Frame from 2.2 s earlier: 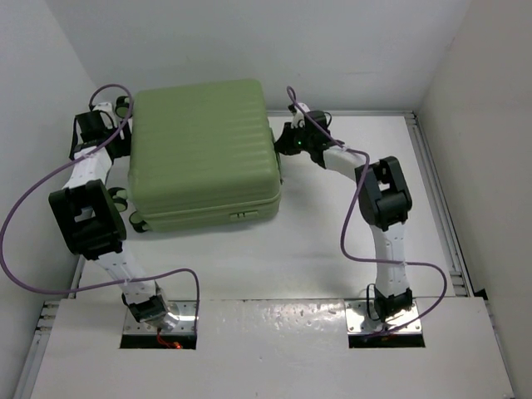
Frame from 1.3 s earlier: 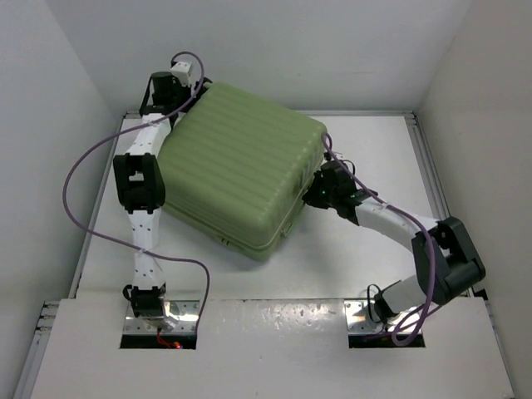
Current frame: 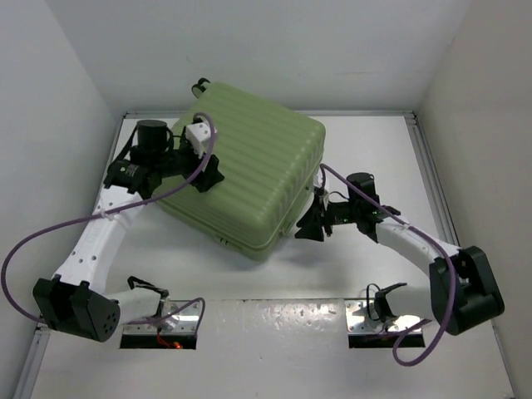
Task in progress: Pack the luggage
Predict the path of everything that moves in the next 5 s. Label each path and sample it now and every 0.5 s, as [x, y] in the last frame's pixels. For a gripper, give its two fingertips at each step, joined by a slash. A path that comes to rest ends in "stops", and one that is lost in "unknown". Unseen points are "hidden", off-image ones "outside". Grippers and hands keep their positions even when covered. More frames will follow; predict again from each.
robot's left gripper: [208, 157]/[223, 176] [218, 164]/[233, 183] [219, 164]/[234, 183] [222, 165]/[236, 183] [222, 165]/[237, 184] [223, 165]/[238, 183] [224, 167]/[238, 185] [235, 169]/[250, 190] [297, 205]/[314, 234] [303, 206]/[321, 223] [298, 204]/[317, 218]
robot's right gripper: [295, 234]/[296, 225] [293, 239]/[292, 228] [288, 238]/[287, 228] [282, 241]/[280, 231] [279, 233]/[279, 233] [291, 221]/[291, 221] [301, 200]/[301, 200] [311, 181]/[311, 181] [311, 182]/[312, 181] [315, 179]/[315, 179] [315, 177]/[315, 177]

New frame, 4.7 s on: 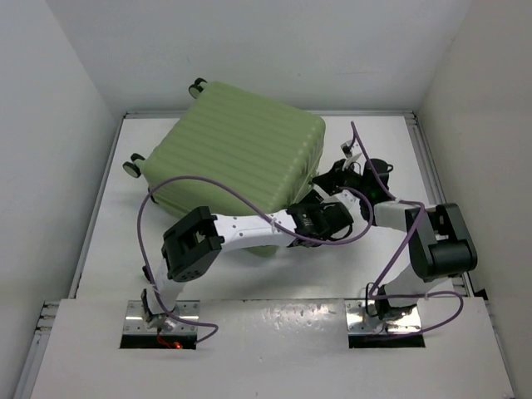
green hard-shell suitcase: [234, 167] [234, 166] [232, 167] [224, 173] [214, 175] [214, 166] stops
robot's left gripper: [299, 208]/[317, 224] [298, 203]/[316, 217] [302, 207]/[302, 207] [276, 237]/[276, 238] [236, 254]/[236, 256] [237, 240]/[237, 243] stops
robot's right gripper: [315, 178]/[315, 178] [315, 177]/[315, 176] [317, 175]/[318, 174] [319, 189]/[320, 189] [314, 211]/[314, 211] [317, 185]/[319, 181] [316, 201]/[315, 190] [305, 197]/[302, 186] [302, 204]/[300, 198] [301, 209]/[299, 202] [296, 210]/[294, 207]

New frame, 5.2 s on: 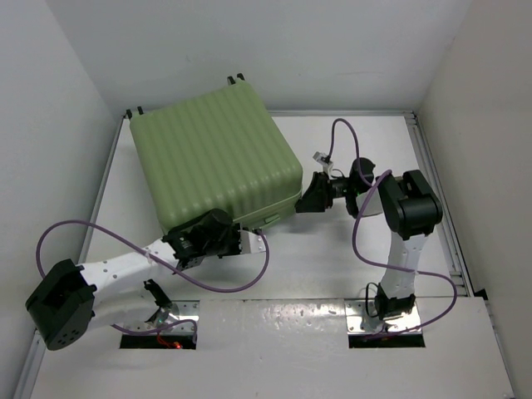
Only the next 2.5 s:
robot's right gripper: [296, 209]/[294, 206] [296, 205]/[296, 205] [305, 197]/[305, 197] [307, 191]/[307, 191] [303, 178]/[303, 178] [289, 163]/[290, 163]

